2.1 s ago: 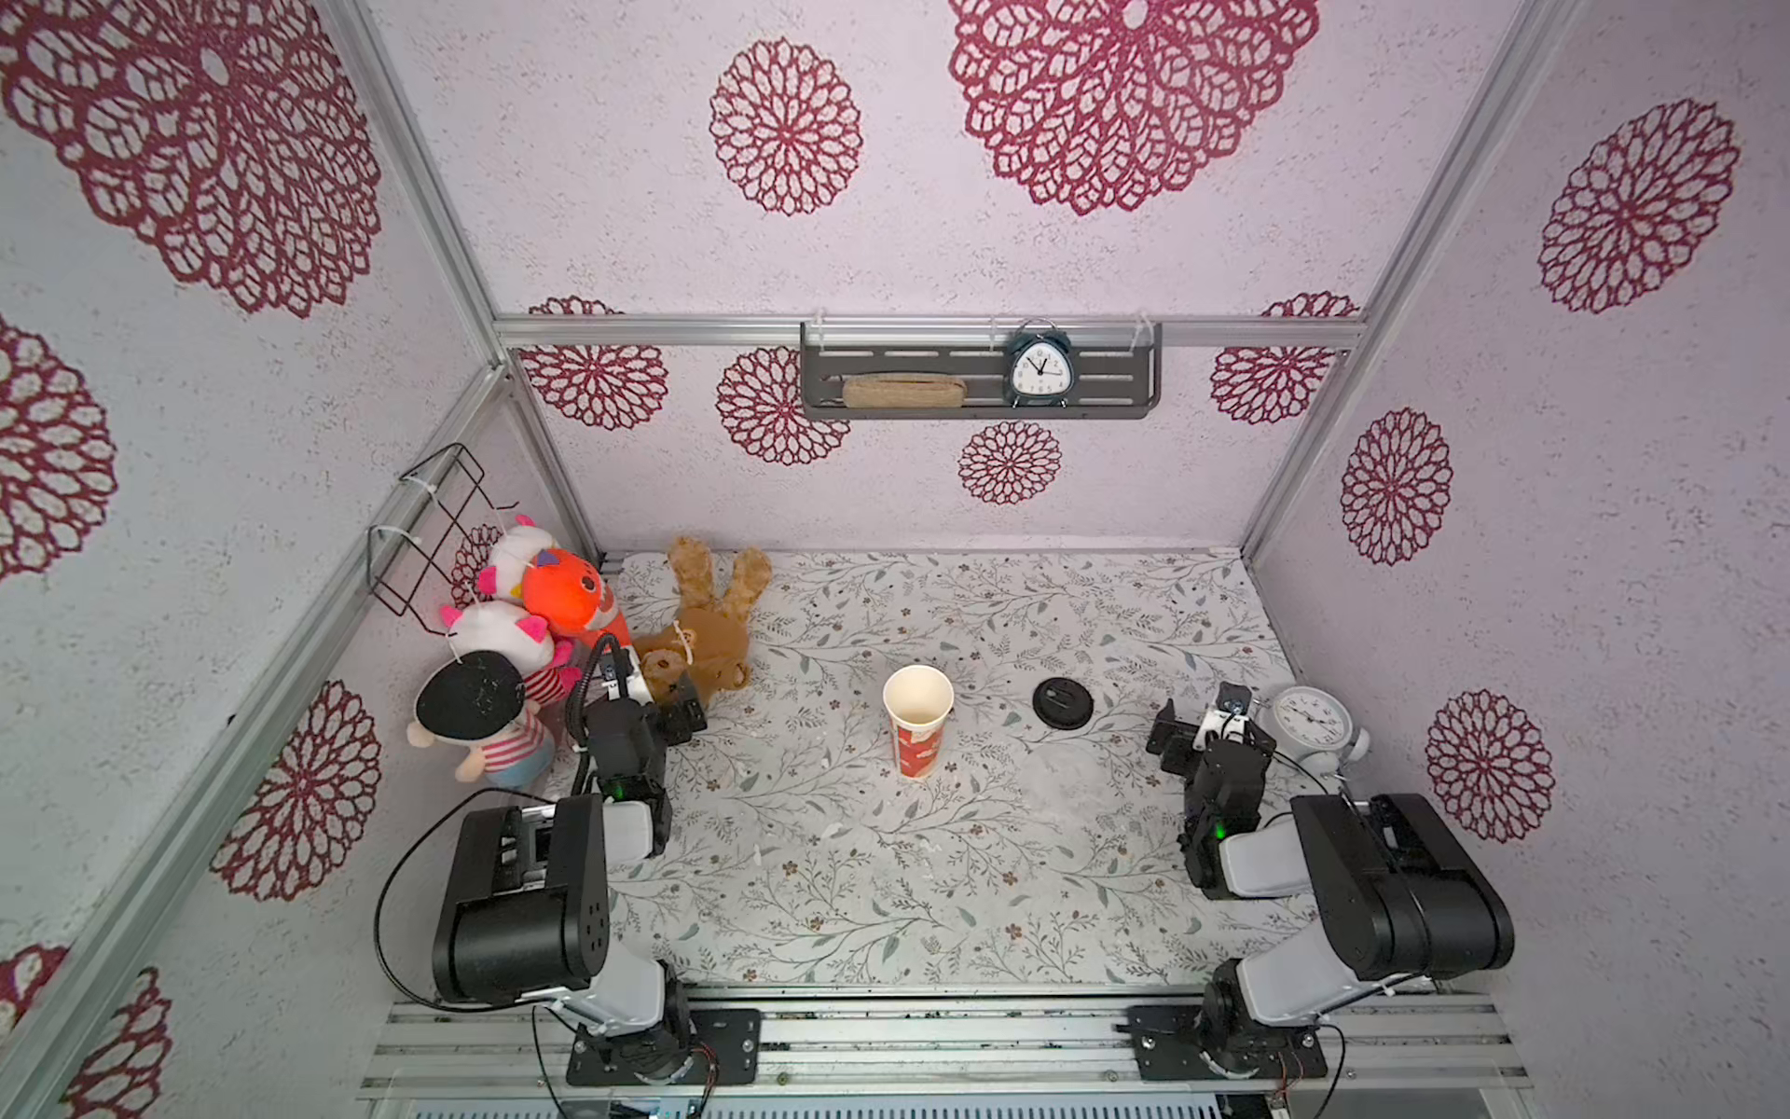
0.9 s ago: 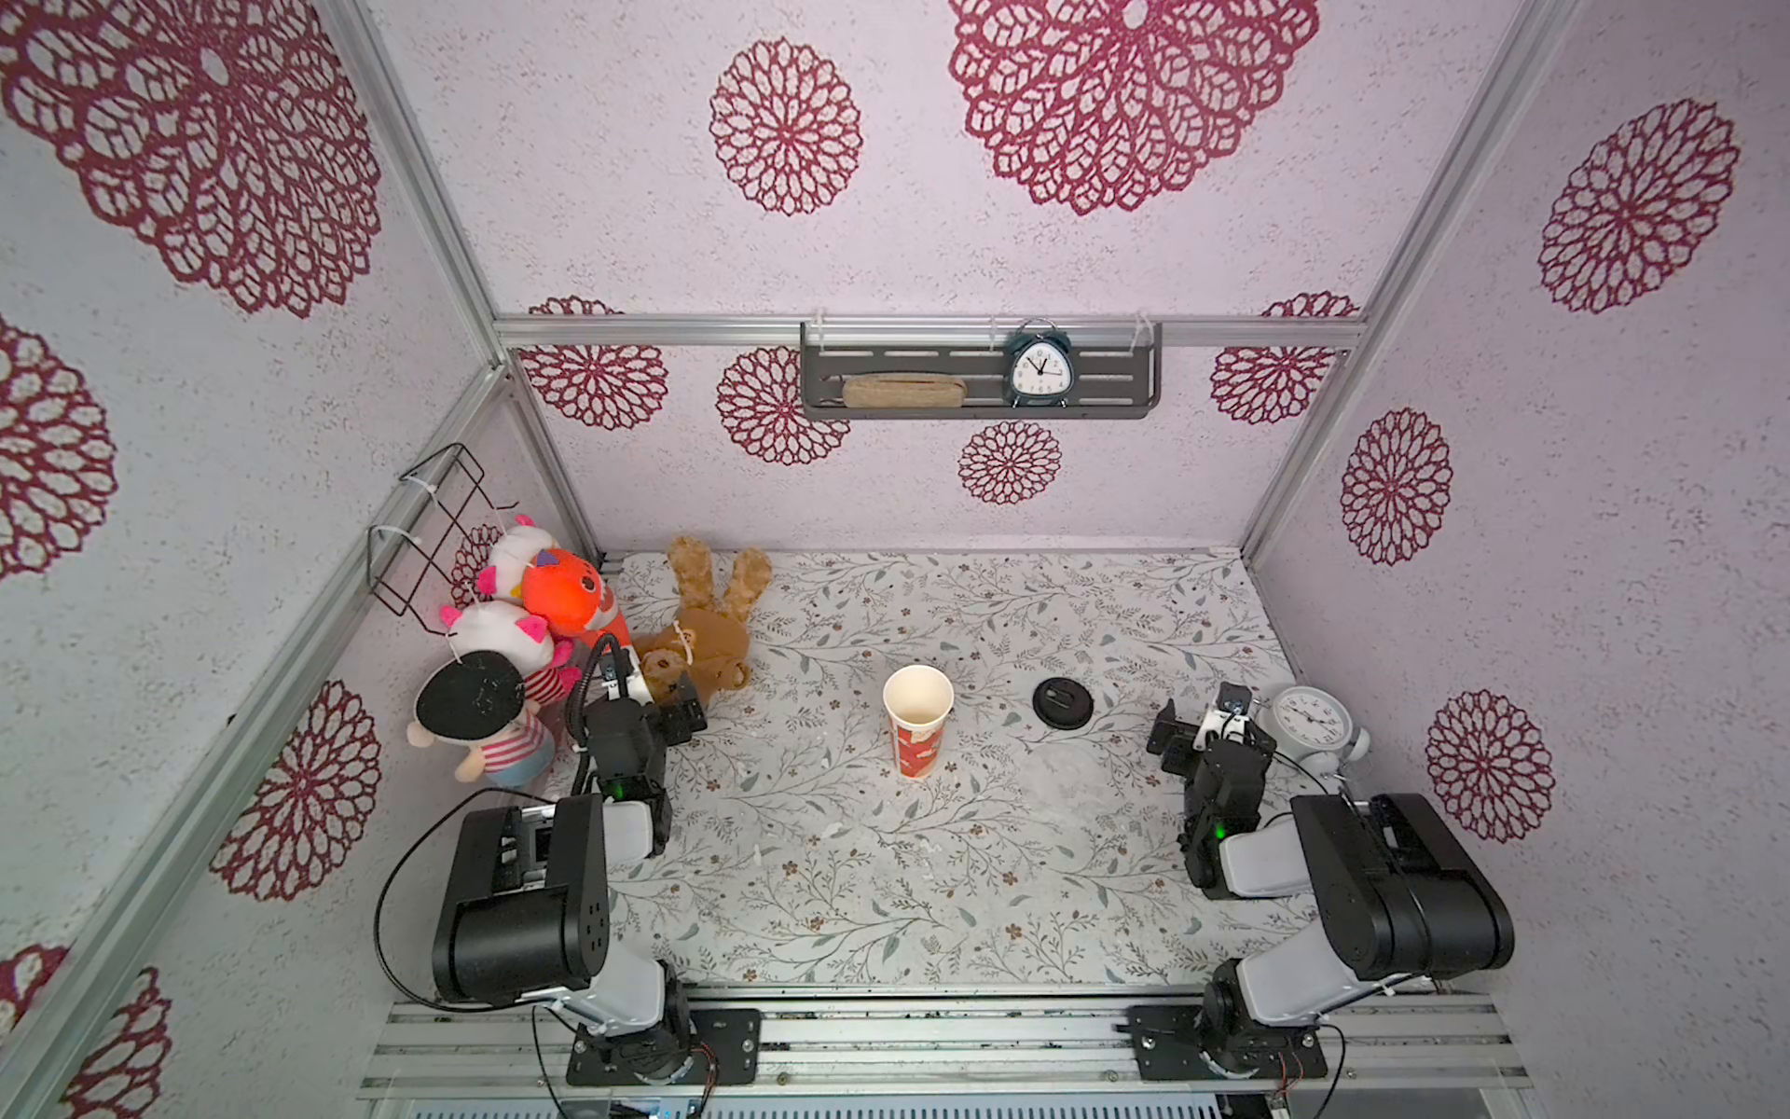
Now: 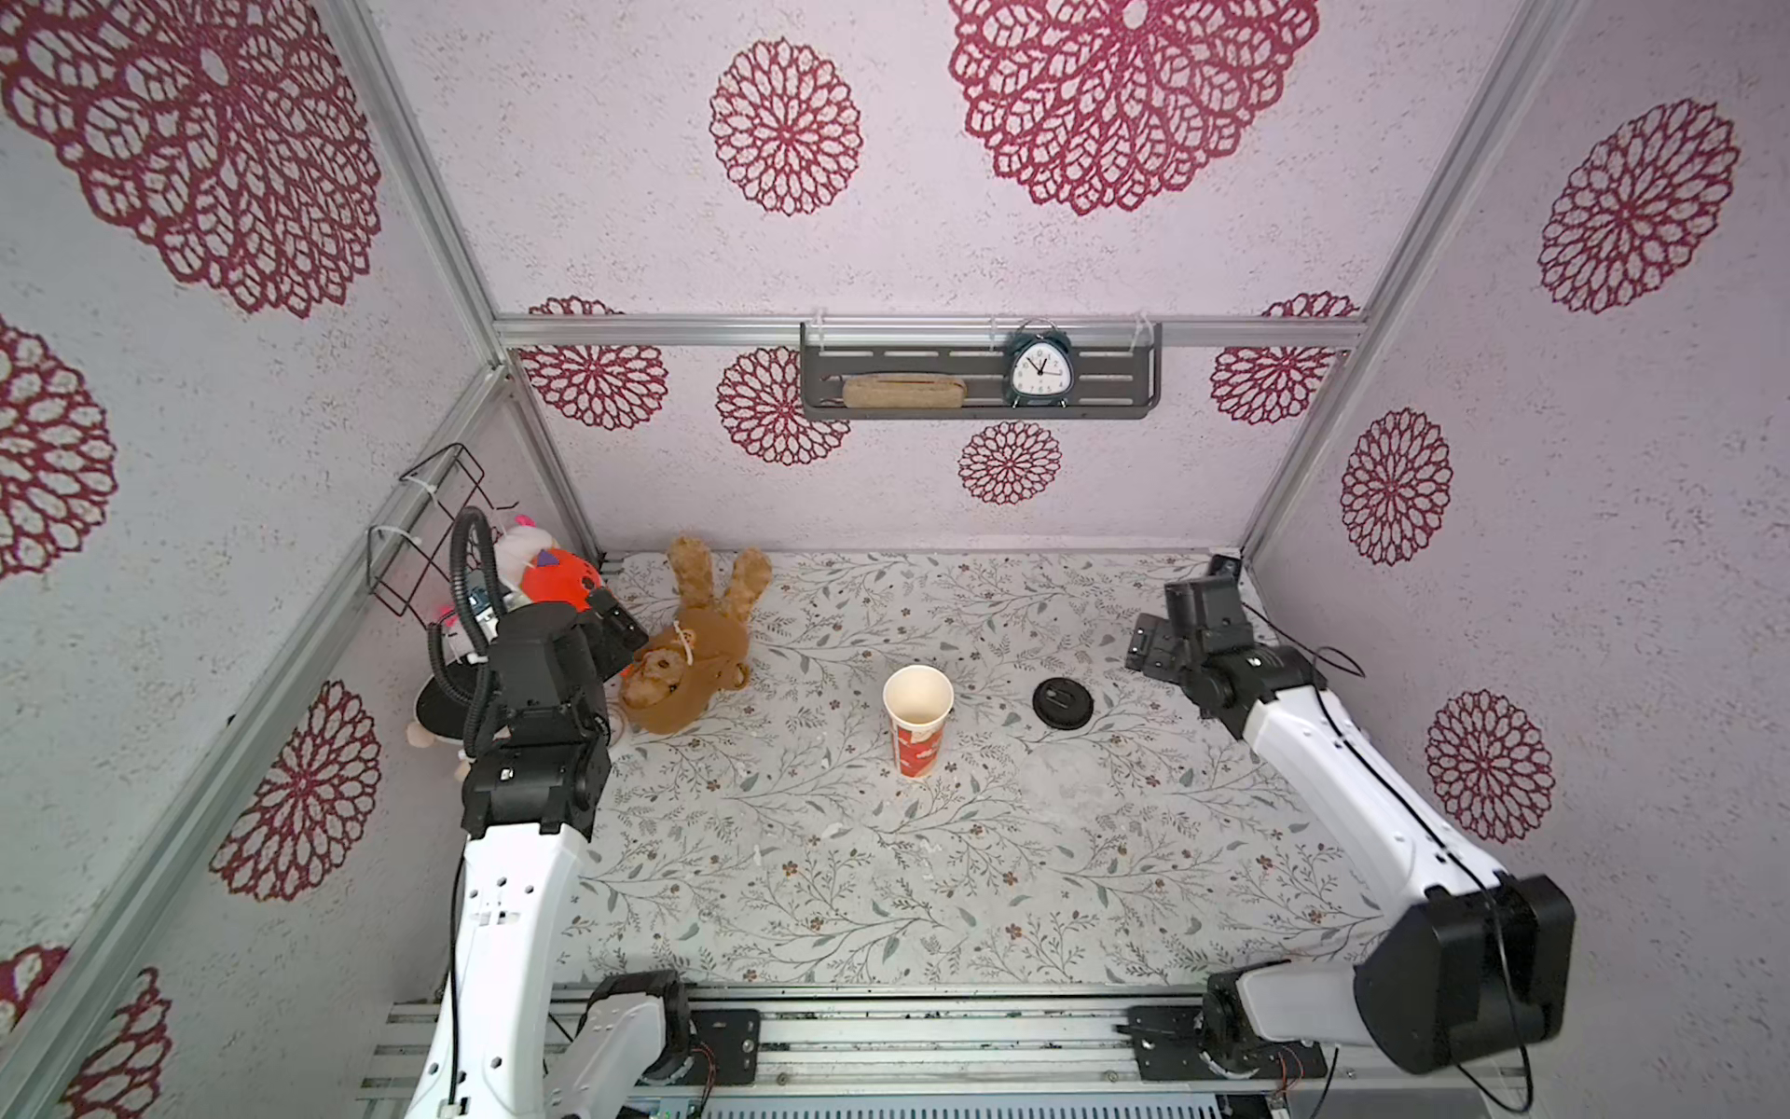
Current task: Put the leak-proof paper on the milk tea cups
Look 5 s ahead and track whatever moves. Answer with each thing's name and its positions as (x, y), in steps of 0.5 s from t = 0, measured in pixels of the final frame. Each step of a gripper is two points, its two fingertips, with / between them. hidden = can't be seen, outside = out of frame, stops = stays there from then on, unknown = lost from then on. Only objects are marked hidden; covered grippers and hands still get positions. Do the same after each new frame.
robot's left gripper: (526, 645)/(599, 591) (620, 681)/(697, 644) (640, 678)/(720, 649) (642, 678)/(723, 651) stops
robot's right gripper: (1150, 639)/(1227, 659) (1055, 684)/(1123, 695) (1043, 694)/(1101, 706) (1040, 689)/(1095, 702) (1037, 685)/(1091, 697) (1037, 691)/(1088, 703) (1038, 694)/(1082, 703) (1034, 676)/(1081, 681) (1025, 711)/(1070, 714) (1018, 719)/(1075, 722) (1074, 770)/(1131, 788)

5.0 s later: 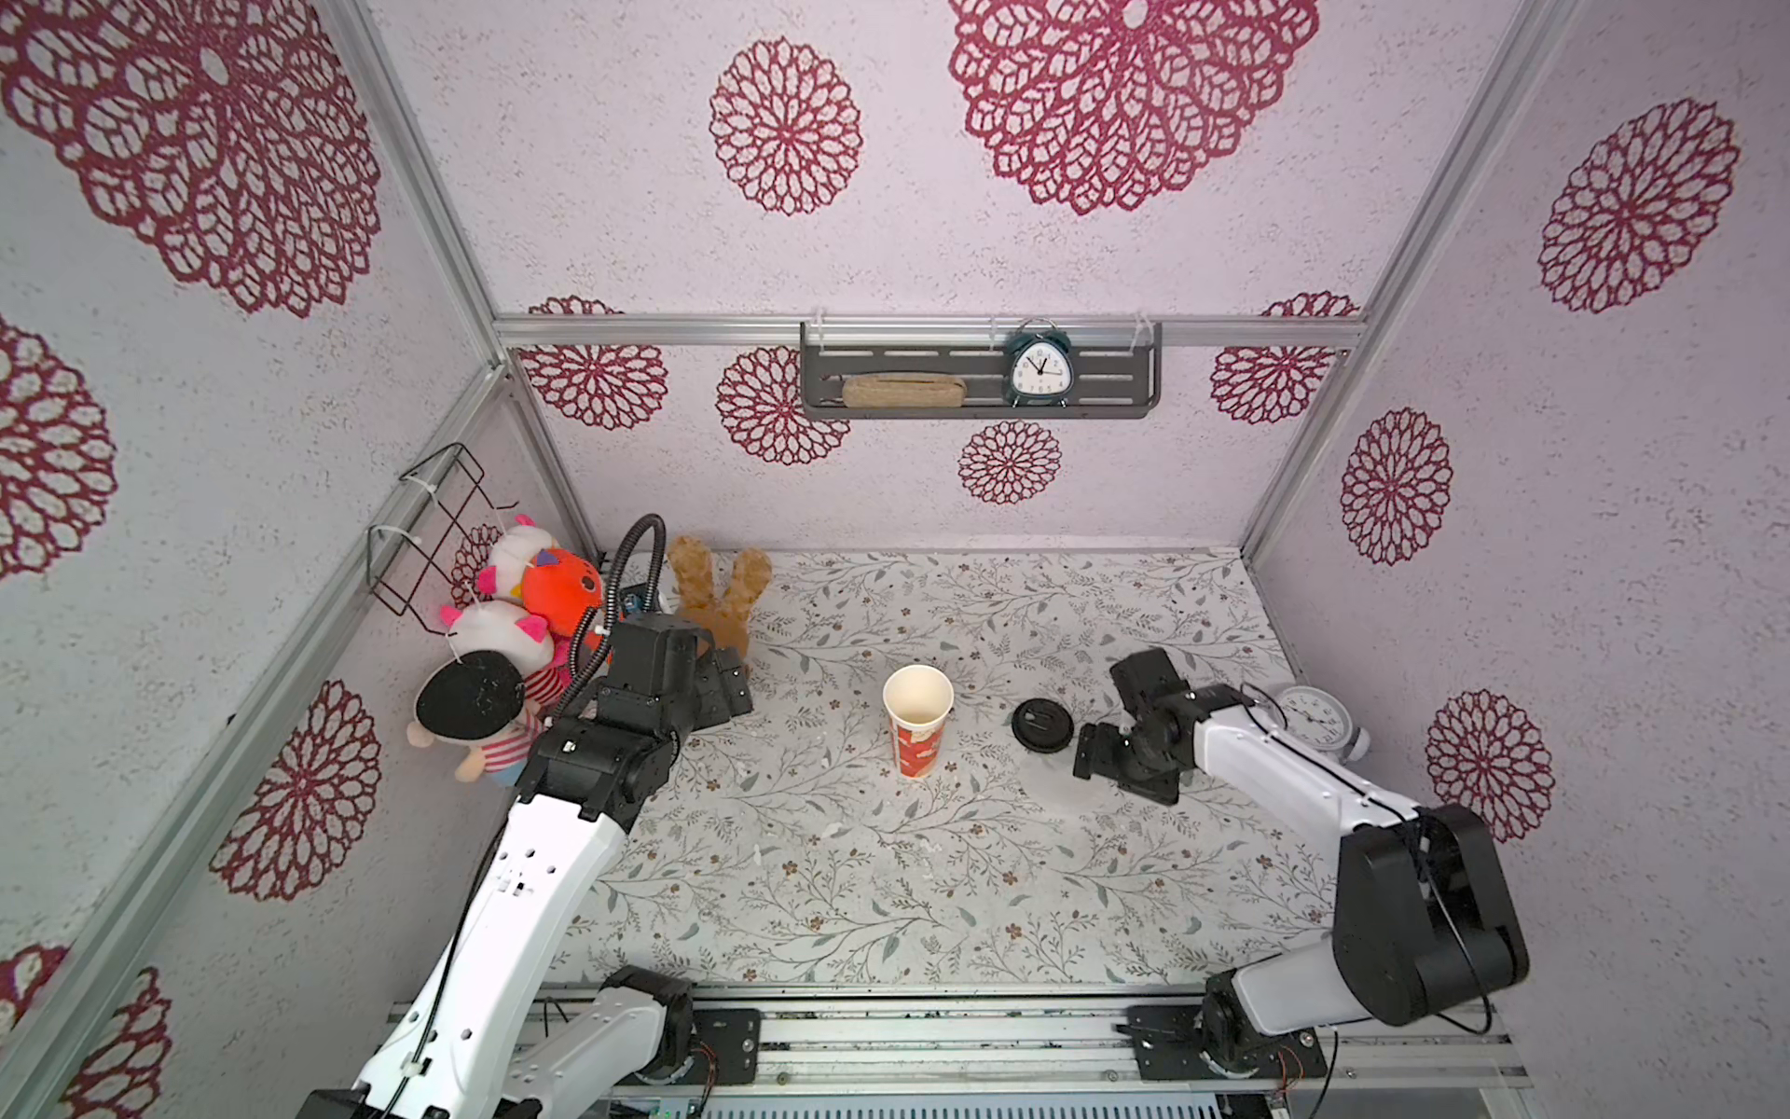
round translucent leak-proof paper: (1066, 772) (1066, 772) (1061, 774) (1063, 740) (1034, 684) (927, 649) (911, 685) stops
robot's right gripper: (1074, 770)/(1131, 788) (1064, 785)/(1095, 815) (1083, 802)/(1088, 809) (1099, 770)/(1100, 771) (1054, 668)/(1055, 669) (944, 644)/(945, 644) (943, 691)/(944, 692) (950, 694)/(951, 694) (953, 700)/(954, 701) (946, 702)/(953, 709) (932, 680)/(964, 709)

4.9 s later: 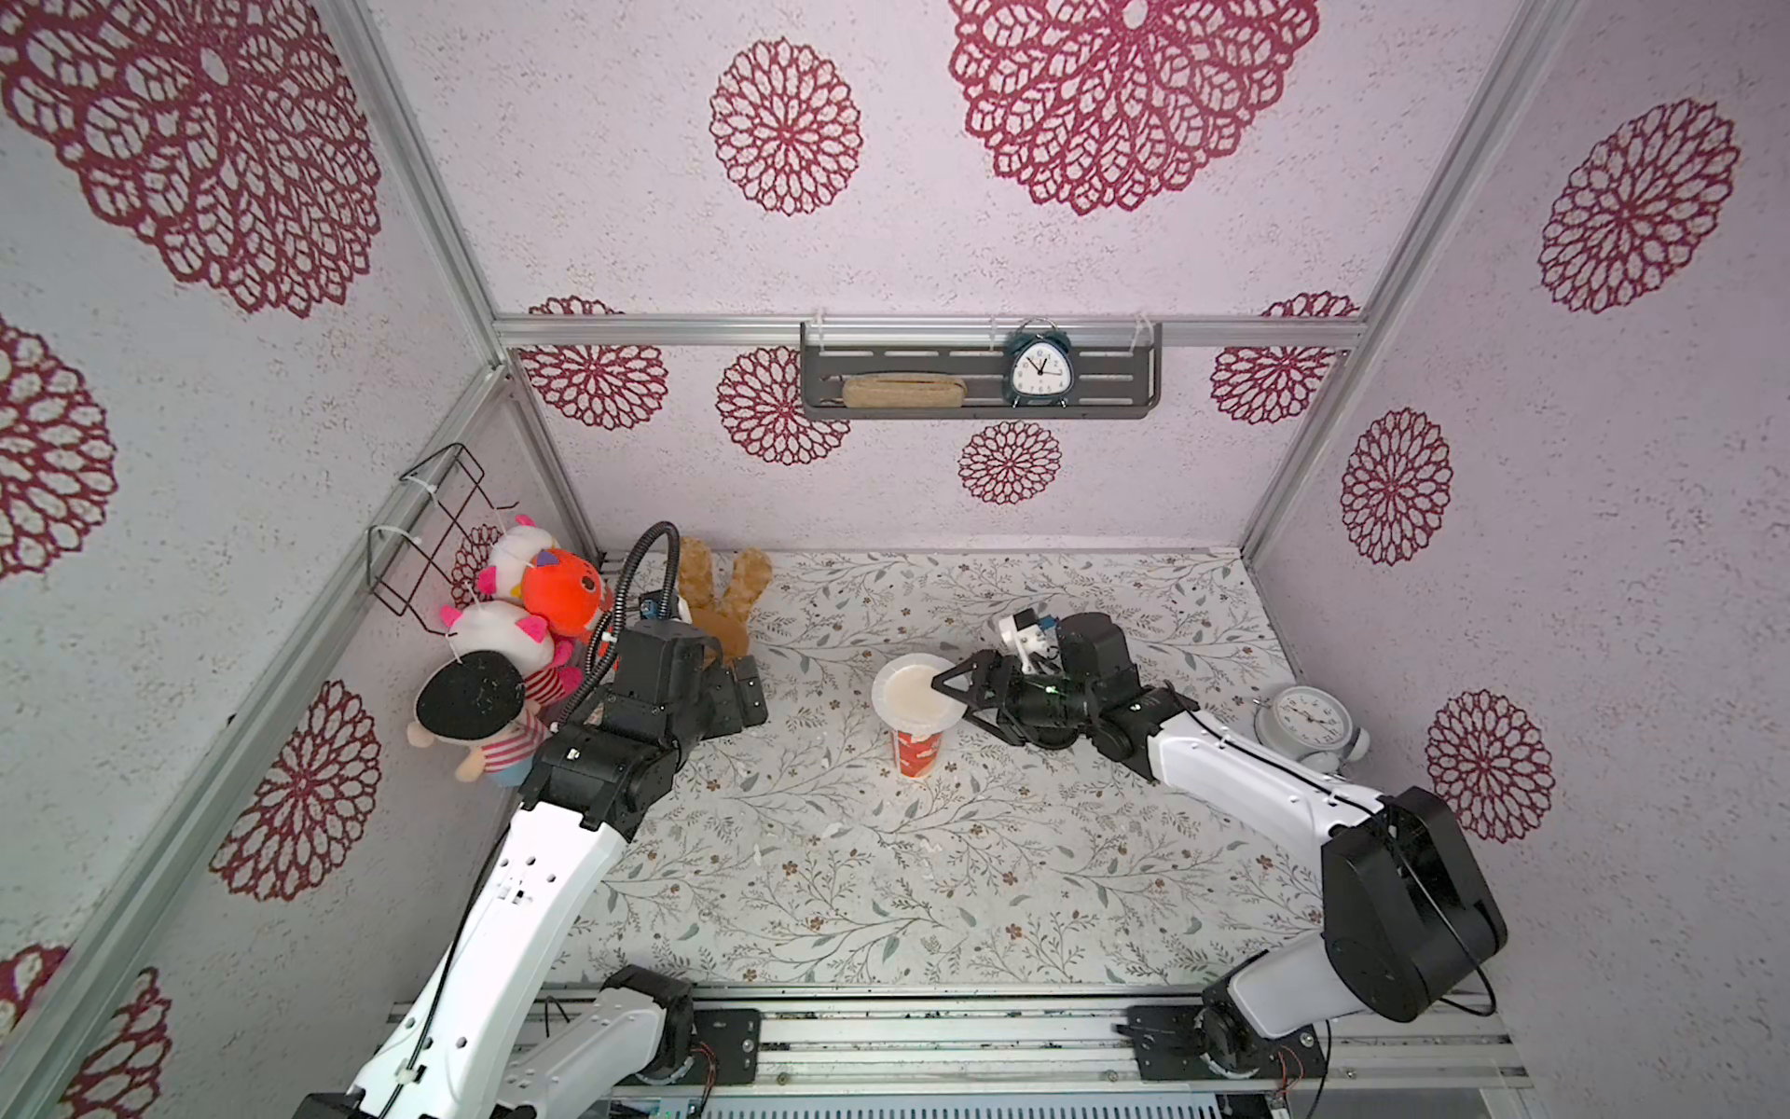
robot's right gripper: (933, 684)/(959, 712) (1042, 619)/(1098, 651) (1044, 704)/(1103, 722) (1021, 712)/(1081, 723) (1021, 710)/(1076, 719) (1023, 708)/(1077, 717) (1027, 702)/(1083, 711) (1027, 711)/(1082, 719) stops

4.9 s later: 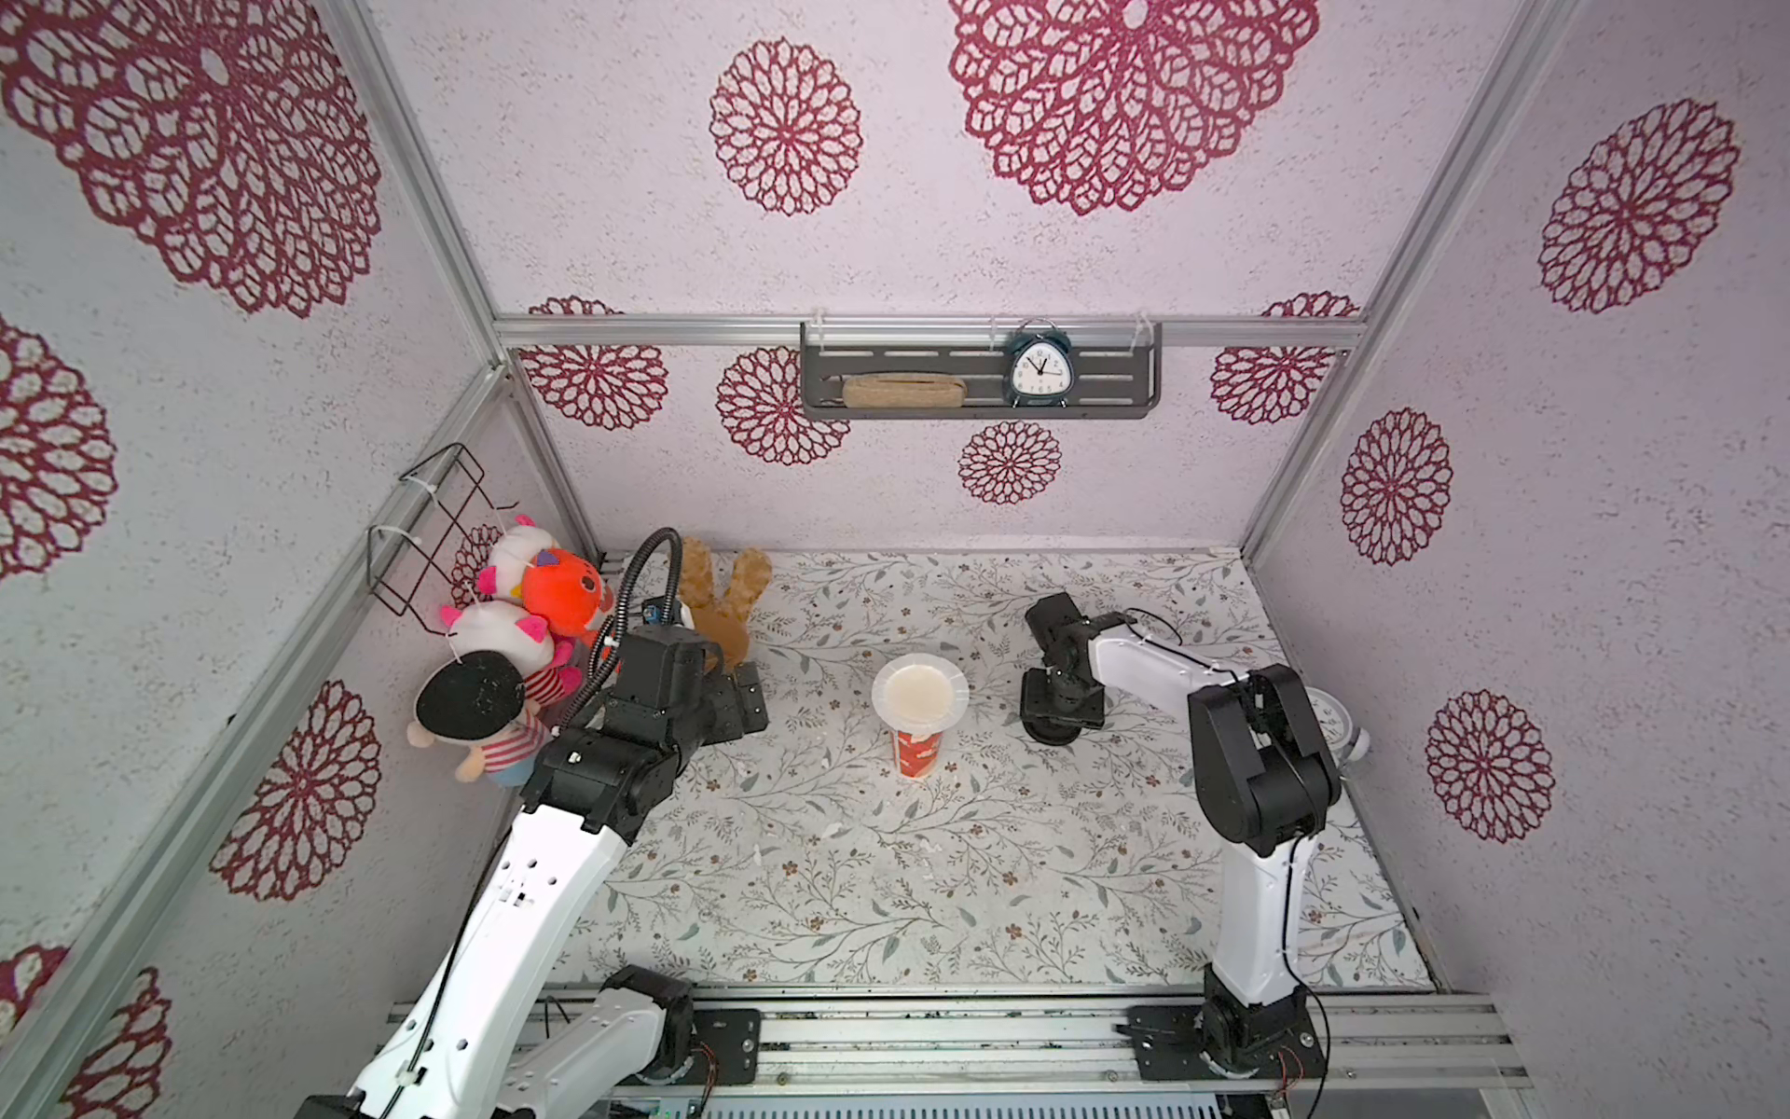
black cup lid: (1049, 719) (1049, 660) (965, 655) (934, 680) (923, 688) stops
robot's right gripper: (1032, 714)/(1076, 720) (1027, 658)/(1077, 657) (947, 655)/(996, 640) (916, 688)/(962, 669) (904, 694)/(949, 675) (900, 701)/(945, 681) (898, 704)/(943, 683) (896, 707)/(944, 686) (892, 709)/(949, 683) (892, 704)/(951, 677) (893, 691)/(955, 666)

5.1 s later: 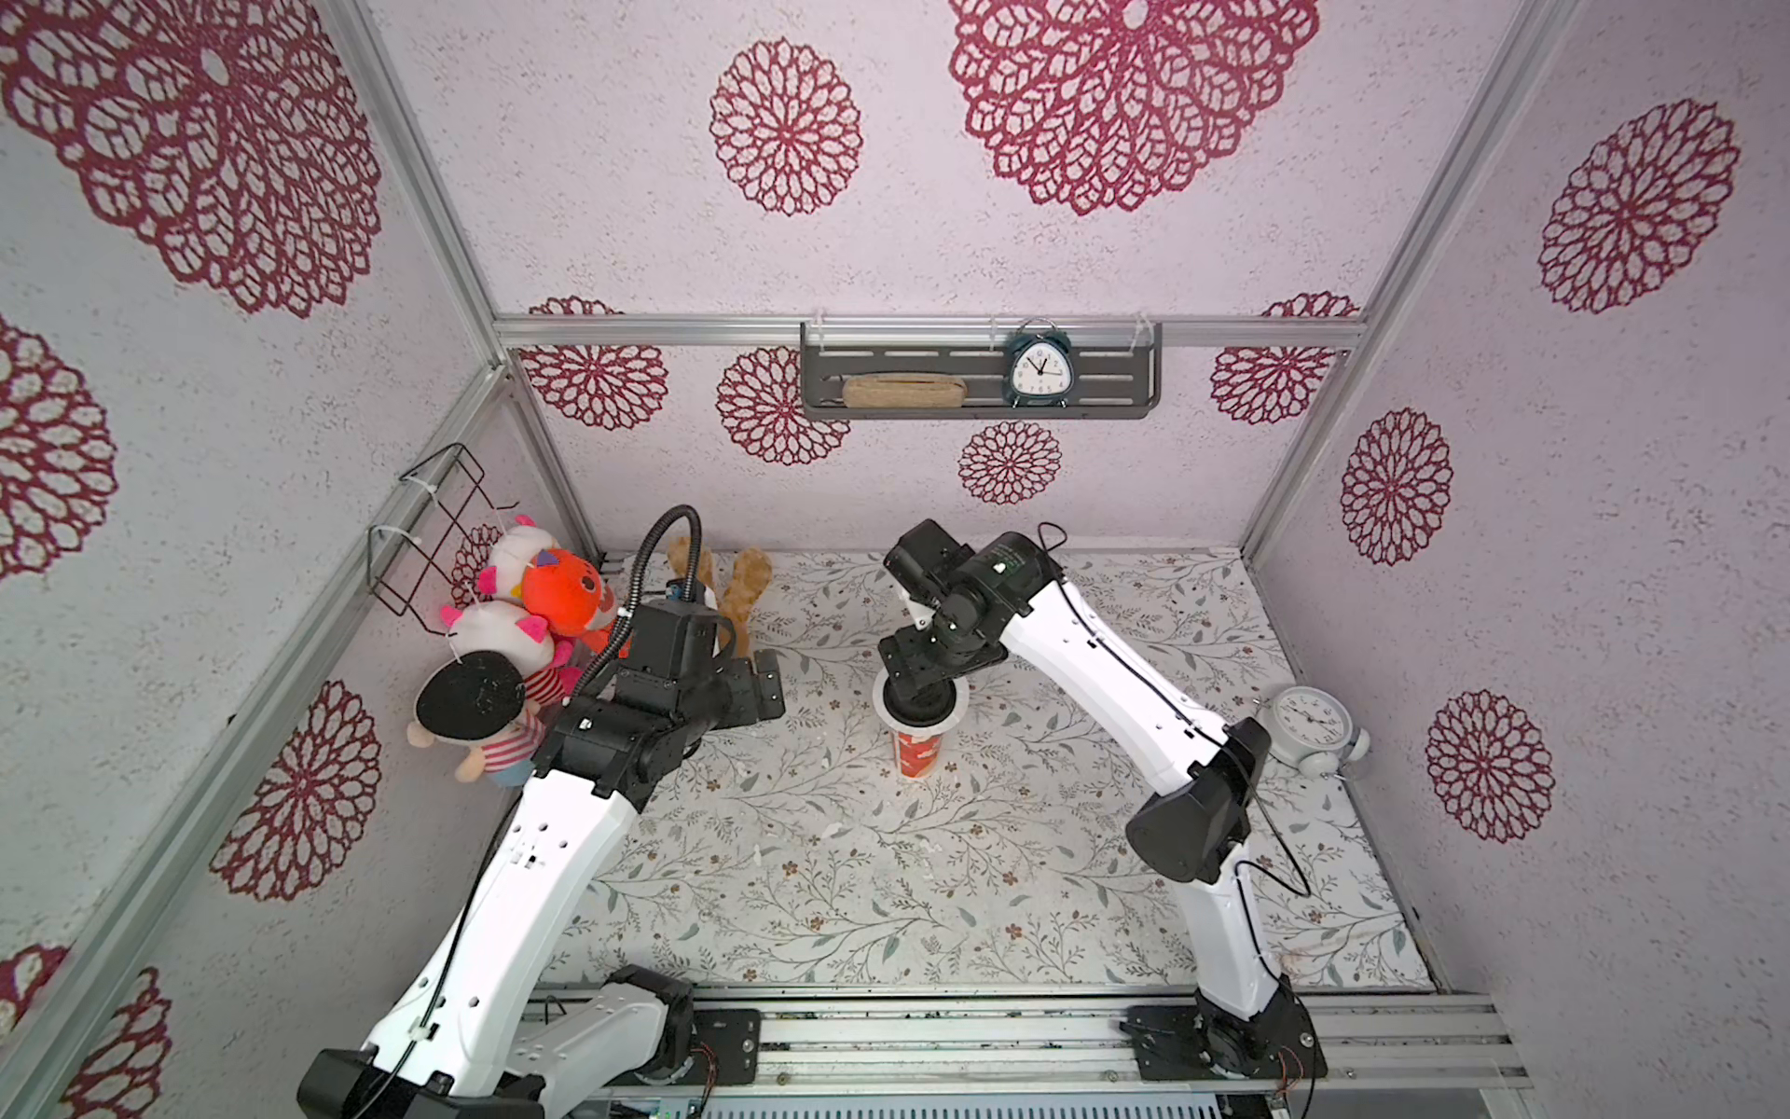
robot's left gripper: (698, 683)/(777, 669) (840, 657)/(907, 668) (859, 676)/(923, 690) stops
robot's right gripper: (899, 680)/(961, 658) (1027, 665)/(1090, 674) (1036, 694)/(1095, 706) (1033, 692)/(1091, 704) (1033, 694)/(1090, 706) (1021, 703)/(1072, 714) (970, 703)/(1011, 713) (951, 689)/(990, 699) (950, 689)/(981, 698) (948, 692)/(966, 695) (938, 680)/(956, 681)

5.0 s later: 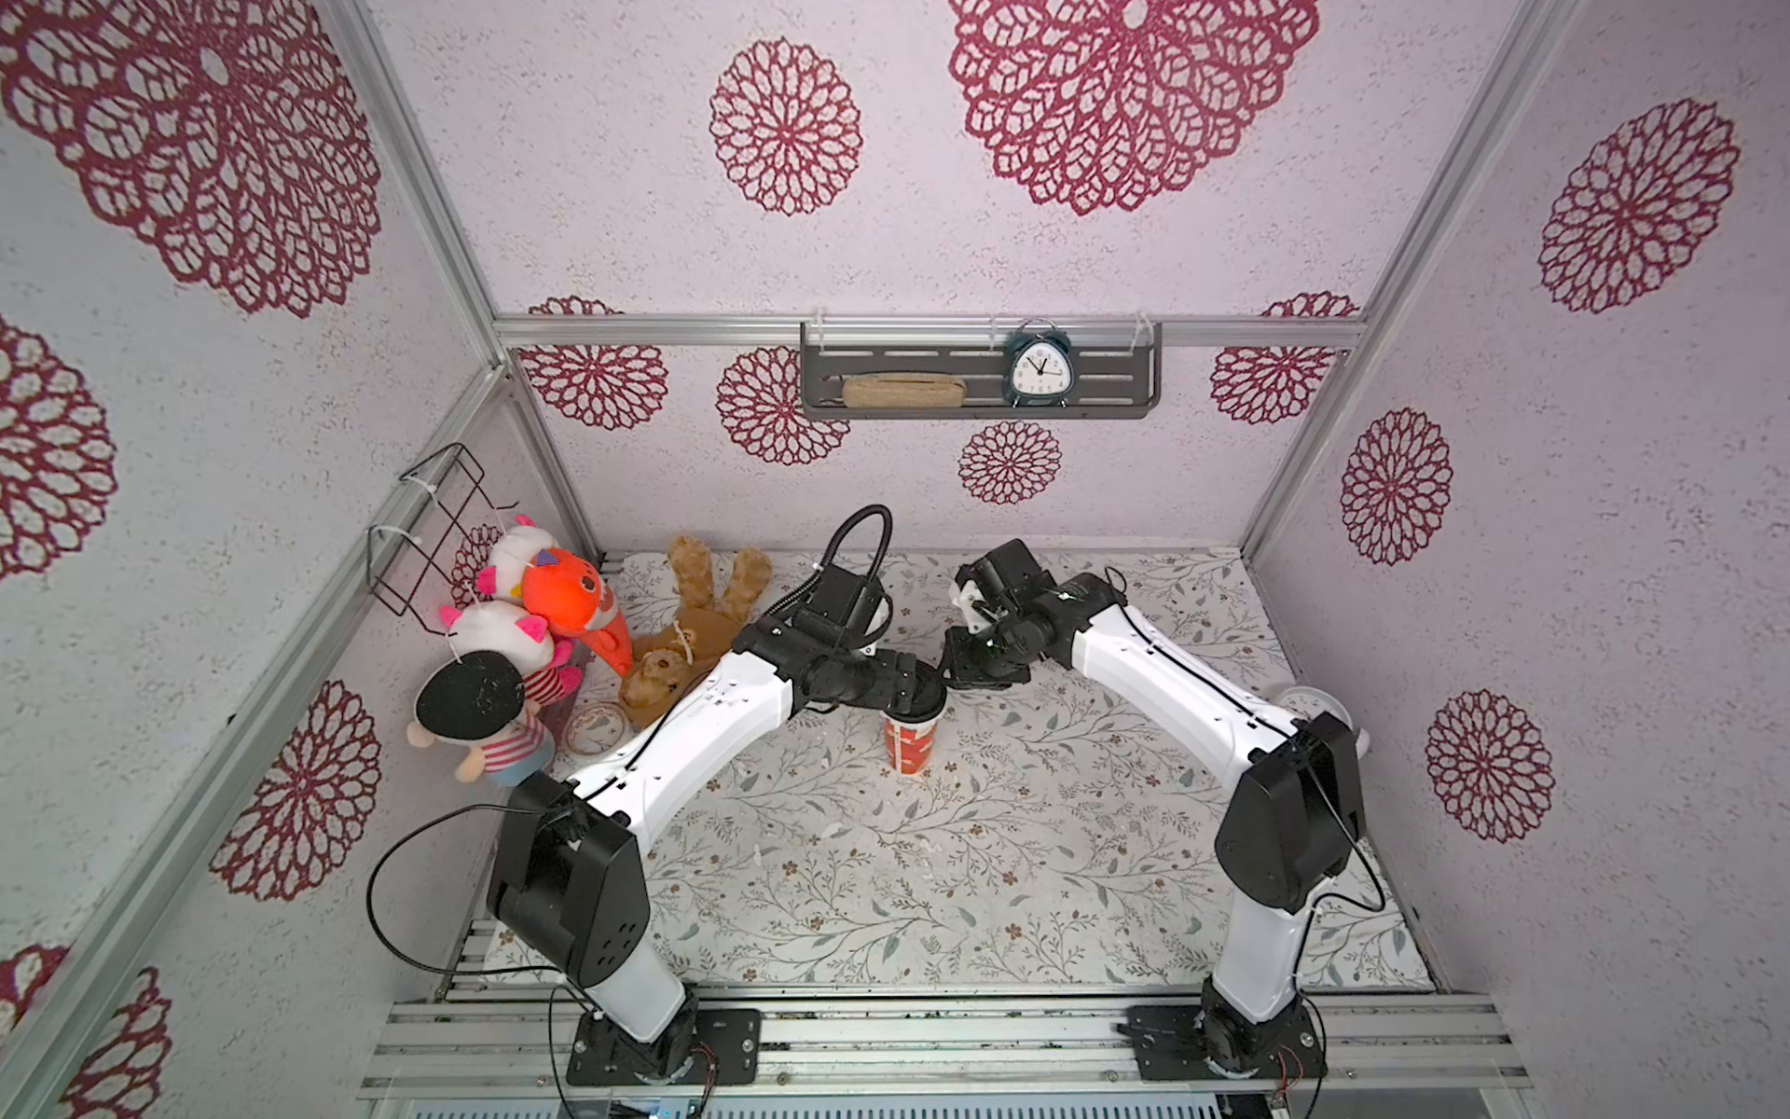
robot's right gripper: (937, 679)/(955, 680) (931, 652)/(957, 652) (953, 695)/(980, 701) (940, 692)/(966, 701) (938, 692)/(959, 699) (925, 676)/(935, 677) (915, 667)/(933, 666) (913, 641)/(937, 642) (930, 689)/(953, 693) (914, 690)/(935, 695) (909, 680)/(926, 683)

